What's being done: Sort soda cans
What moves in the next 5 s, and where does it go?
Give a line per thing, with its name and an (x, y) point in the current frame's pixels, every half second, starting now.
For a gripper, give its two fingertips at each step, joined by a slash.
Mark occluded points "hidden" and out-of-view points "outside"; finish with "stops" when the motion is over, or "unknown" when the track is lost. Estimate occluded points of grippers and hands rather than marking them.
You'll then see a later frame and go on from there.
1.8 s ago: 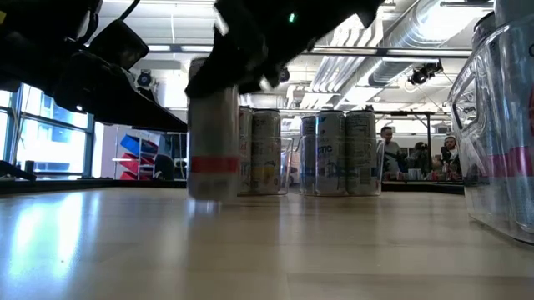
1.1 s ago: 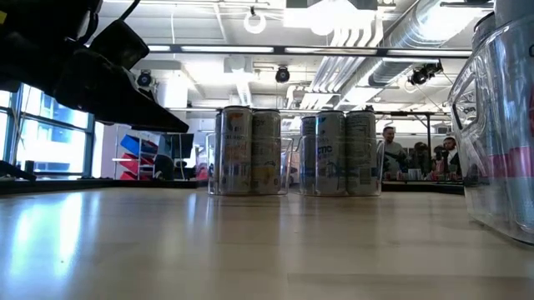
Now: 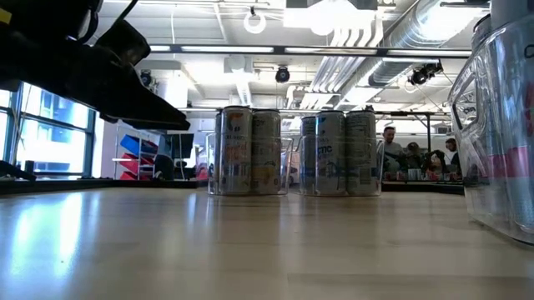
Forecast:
robot's left gripper: (189, 112)/(184, 105) (189, 113)/(185, 105) (189, 113)/(185, 104) (190, 112)/(187, 101) (202, 105)/(197, 96) (214, 75)/(200, 55) (208, 117)/(208, 111) (181, 120)/(182, 119) (186, 139)/(186, 139) (197, 163)/(197, 163) (217, 154)/(217, 154)
robot's right gripper: outside outside outside outside outside outside outside (292, 21)/(306, 29) (350, 76)/(352, 76) (369, 134)/(369, 134) (367, 136)/(367, 136)

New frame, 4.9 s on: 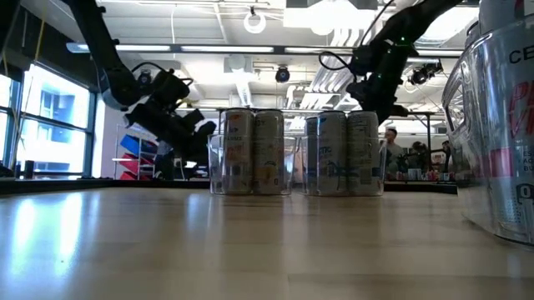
clear bin of orange-and-yellow-print cans: (252, 158) (252, 158) (252, 158) (248, 158) (234, 158) (223, 158) stops
clear bin of blue-print cans: (344, 159) (344, 159) (344, 159) (339, 159) (323, 159) (313, 159) stops
robot's left gripper: (216, 156)/(216, 156) (197, 141)/(197, 141) (177, 132)/(177, 132) (181, 130)/(181, 130) (181, 136)/(181, 136) (179, 136)/(179, 136) (165, 133)/(165, 133) (168, 91)/(168, 91) (147, 10)/(147, 10) outside (163, 9)/(163, 9)
robot's right gripper: (366, 136)/(366, 136) (378, 121)/(378, 121) (403, 142)/(403, 142) (373, 162)/(373, 162) (354, 166)/(354, 166) (345, 159)/(345, 159) (355, 121)/(355, 121) (374, 3)/(374, 3) outside outside outside

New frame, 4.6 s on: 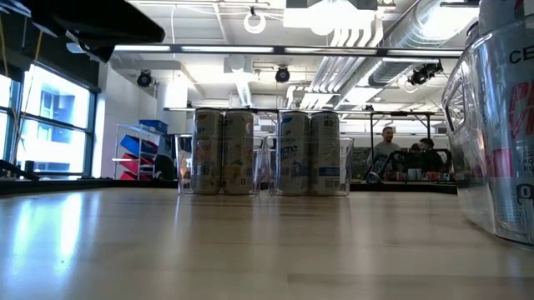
white soda can with red band: hidden hidden hidden (513, 124) (447, 131) (440, 132) (428, 135) (416, 138) (416, 138) (416, 138) (423, 138)
clear bin of red-banded cans: (496, 131) (496, 131) (485, 136) (457, 142) (430, 148) (423, 149) (411, 151) (400, 152) stops
robot's left gripper: (162, 9)/(162, 9) (162, 8)/(162, 8) (154, 3)/(154, 3) (154, 2)/(154, 2) (153, 1)/(153, 1) (155, 3)/(155, 3) (155, 3)/(155, 3) (156, 8)/(156, 8) (239, 135)/(239, 135) (299, 148)/(299, 148) (364, 142)/(364, 142)
robot's right gripper: outside outside outside outside outside outside outside (515, 134)/(515, 134) outside outside (479, 116)/(479, 117)

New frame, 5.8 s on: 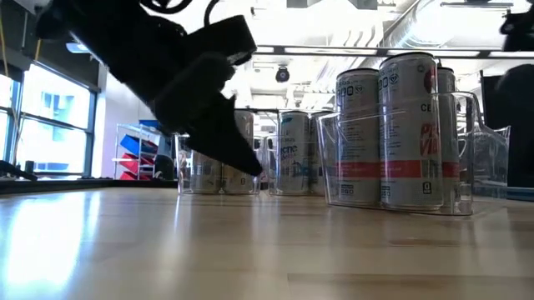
white soda can with red band: (435, 138) (435, 138) hidden hidden (396, 145) (387, 149) (383, 150) (380, 151) (378, 152) (373, 154) (372, 154)
clear bin of red-banded cans: (411, 151) (411, 151) (443, 149) (449, 150) (444, 153) (427, 156) (420, 156) (416, 157) (410, 157) (403, 158) (402, 158)
robot's left gripper: (258, 153)/(258, 153) (300, 174)/(300, 174) (345, 159)/(345, 159) (386, 155)/(386, 155) (282, 88)/(282, 88) (179, 121)/(179, 121) (147, 138)/(147, 138) (148, 134)/(148, 134) (148, 134)/(148, 134) (143, 110)/(143, 110) (145, 86)/(145, 86)
robot's right gripper: outside outside (450, 193)/(450, 193) outside (485, 172)/(485, 172) (456, 152)/(456, 152) (430, 146)/(430, 146) (500, 157)/(500, 157) (481, 171)/(481, 171) (458, 169)/(458, 169) (462, 125)/(462, 125)

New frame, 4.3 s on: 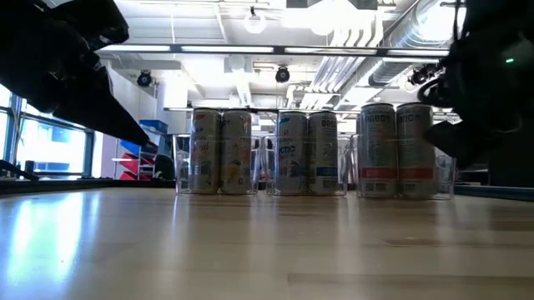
white soda can with red band: (374, 153) (372, 154) (372, 154) (372, 154) (371, 154) (363, 155) (362, 155) (359, 155) (354, 155) stops
clear bin of orange-and-yellow-print cans: (217, 158) (217, 158) (217, 158) (217, 158) (217, 158) (213, 158) (213, 158) (210, 158) (206, 158) stops
clear bin of blue-print cans: (306, 159) (306, 159) (306, 159) (306, 159) (306, 159) (303, 159) (303, 159) (300, 159) (296, 159) stops
clear bin of red-banded cans: (404, 157) (402, 158) (402, 158) (402, 158) (401, 158) (392, 159) (391, 159) (388, 159) (383, 159) stops
robot's left gripper: (146, 123)/(146, 123) (140, 101)/(140, 101) (137, 107)/(137, 107) (165, 124)/(165, 124) (190, 85)/(190, 85) (178, 80)/(178, 80) (154, 108)/(154, 108) (128, 137)/(128, 137) (134, 120)/(134, 120) (136, 118)/(136, 118) (135, 124)/(135, 124)
robot's right gripper: (462, 168)/(462, 168) (476, 164)/(476, 164) (423, 71)/(423, 71) (418, 121)/(418, 121) (420, 160)/(420, 160) (387, 160)/(387, 160) (417, 152)/(417, 152) (402, 161)/(402, 161) (409, 144)/(409, 144) (440, 134)/(440, 134) (454, 158)/(454, 158)

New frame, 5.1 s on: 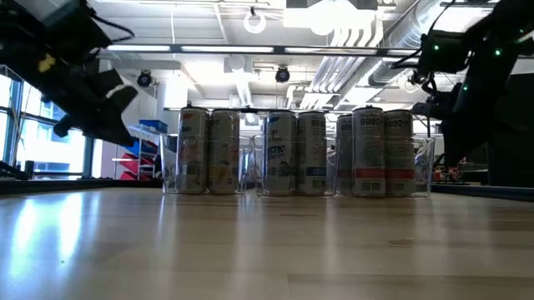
robot's left gripper: (133, 133)/(133, 133) (153, 151)/(153, 151) (183, 162)/(183, 162) (175, 145)/(175, 145) (161, 130)/(161, 130) (155, 116)/(155, 116) (150, 129)/(150, 129) (154, 100)/(154, 100) (197, 101)/(201, 100) (199, 122)/(200, 116) (224, 107)/(219, 103)
robot's right gripper: (449, 166)/(449, 166) (427, 166)/(427, 166) (420, 162)/(420, 162) (415, 159)/(415, 159) (419, 148)/(419, 148) (416, 122)/(416, 122) (404, 161)/(404, 161) (390, 149)/(390, 149) (376, 104)/(376, 104) (406, 155)/(417, 150) (393, 152)/(409, 148)

